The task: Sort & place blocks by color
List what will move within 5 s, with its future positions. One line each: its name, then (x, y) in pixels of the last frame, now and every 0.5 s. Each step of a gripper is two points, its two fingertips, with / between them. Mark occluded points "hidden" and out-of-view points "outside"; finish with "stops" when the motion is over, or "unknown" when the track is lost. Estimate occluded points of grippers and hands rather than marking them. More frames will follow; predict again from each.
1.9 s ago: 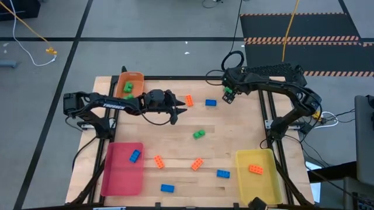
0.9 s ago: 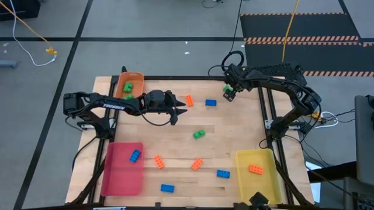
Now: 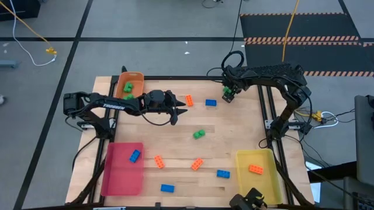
green block: (227, 90) (227, 91) (221, 90) (208, 99) (198, 107) (193, 110) (191, 111) (193, 110) (193, 108) (189, 104) (161, 86)
robot's left gripper: (186, 105)/(187, 110) (186, 105)/(187, 110) (186, 105)/(187, 111) (190, 105)/(191, 111) (189, 103)/(191, 113) (189, 104)/(192, 117) (189, 105)/(191, 115) (189, 109)/(190, 113) (191, 110)/(191, 110) (188, 107)/(188, 107) (161, 89)/(161, 89)
robot's right gripper: (228, 95)/(234, 88) (228, 94)/(231, 90) (227, 92)/(229, 89) (209, 102)/(210, 98) (202, 112)/(202, 107) (194, 114)/(195, 110) (193, 114)/(193, 110) (193, 115)/(193, 109) (193, 116)/(194, 108) (197, 113)/(198, 105) (199, 112)/(200, 105)

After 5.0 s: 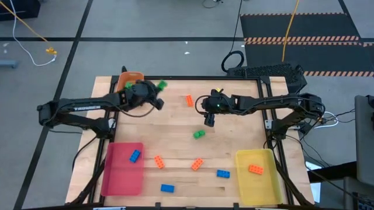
green block: (161, 86) (151, 87) (141, 88) hidden hidden hidden (135, 93) stops
robot's left gripper: (161, 89)/(161, 89) (144, 83)/(144, 83) (137, 81)/(139, 82) (144, 82)/(150, 85) (163, 93)/(167, 99) (174, 107)/(176, 114) (178, 113)/(180, 119) (187, 102)/(189, 108) (186, 103)/(188, 110) (186, 105)/(188, 112) (187, 107)/(188, 114)
robot's right gripper: (199, 112)/(200, 105) (200, 111)/(202, 104) (200, 111)/(202, 104) (201, 110)/(203, 103) (203, 112)/(205, 105) (208, 107)/(210, 100) (213, 107)/(215, 101) (209, 106)/(211, 100) (210, 104)/(213, 95) (209, 106)/(213, 98) (211, 110)/(213, 106)

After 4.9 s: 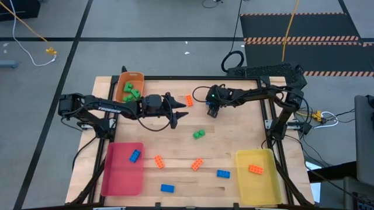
blue block: (211, 103) (205, 108) (198, 112) (194, 113) (194, 114) (192, 116) (191, 116) (191, 116) (191, 117) (182, 115) (170, 131)
robot's left gripper: (186, 106)/(188, 113) (187, 109)/(188, 117) (187, 107)/(189, 115) (187, 110)/(188, 118) (188, 113)/(189, 122) (188, 110)/(189, 119) (188, 111)/(189, 119) (188, 111)/(189, 118) (188, 114)/(189, 120) (181, 113)/(182, 118) (168, 124)/(169, 129)
robot's right gripper: (211, 109)/(213, 104) (205, 111)/(206, 106) (193, 117)/(194, 112) (192, 117)/(193, 112) (192, 117)/(192, 112) (191, 119)/(191, 114) (189, 119)/(189, 114) (189, 119)/(189, 114) (189, 121)/(190, 110) (198, 117)/(200, 106) (208, 112)/(211, 101)

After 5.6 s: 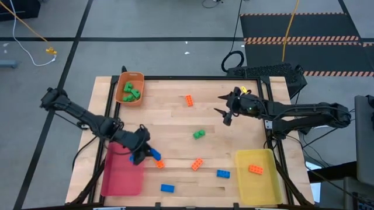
blue block: (155, 154) (130, 168) (129, 171) (134, 170) stops
robot's left gripper: (153, 151)/(154, 156) (130, 167)/(131, 172) (122, 164)/(127, 171) (131, 161)/(136, 169) (148, 149)/(150, 156) (157, 131)/(159, 138) (166, 127)/(168, 135) (184, 118)/(185, 127) (184, 98)/(187, 105) (184, 91)/(188, 98) (172, 86)/(177, 92)
robot's right gripper: (214, 108)/(218, 97) (213, 106)/(217, 95) (213, 107)/(217, 96) (212, 106)/(216, 95) (212, 105)/(216, 94) (212, 106)/(216, 95) (215, 102)/(220, 91) (219, 102)/(224, 91) (206, 102)/(211, 93) (193, 102)/(199, 94) (187, 103)/(193, 96)

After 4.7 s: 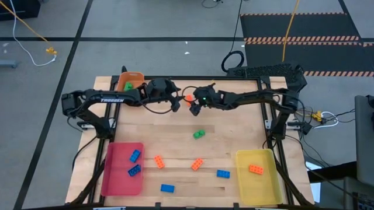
orange block: (189, 100) (189, 100) (190, 100) (190, 101) (190, 101) (190, 101) (191, 101) (191, 100) (193, 102) (209, 113) (232, 131)
robot's left gripper: (181, 90)/(185, 96) (172, 87)/(177, 93) (172, 91)/(177, 98) (172, 91)/(177, 98) (171, 92)/(176, 99) (172, 92)/(177, 98) (174, 92)/(179, 98) (176, 92)/(180, 99) stops
robot's right gripper: (189, 102)/(195, 95) (184, 101)/(190, 95) (186, 101)/(192, 95) (194, 108)/(199, 100) (191, 107)/(197, 100) (187, 106)/(193, 99) (188, 105)/(194, 98) (190, 103)/(194, 98) (192, 104)/(195, 101) (208, 113)/(209, 109) (238, 136)/(240, 131)

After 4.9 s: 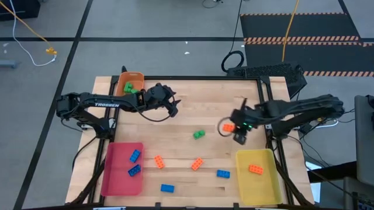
orange block: (229, 128) (244, 146) (257, 159) (261, 157) hidden hidden (262, 158) stops
robot's left gripper: (176, 93)/(181, 100) (178, 95)/(183, 102) (180, 97)/(184, 105) (181, 99)/(184, 107) (181, 99)/(184, 107) (183, 101)/(186, 109) (183, 103)/(186, 111) (184, 104)/(187, 112) (186, 116)/(187, 123) (194, 120)/(195, 128) (201, 126)/(203, 134)
robot's right gripper: (232, 131)/(234, 127) (254, 154)/(255, 149) (262, 160)/(264, 155) (261, 163)/(267, 152) (249, 157)/(253, 146) (228, 145)/(231, 133) (214, 136)/(215, 124) (206, 135)/(206, 123) (203, 135)/(202, 123) (208, 133)/(208, 121) (217, 109)/(222, 97)

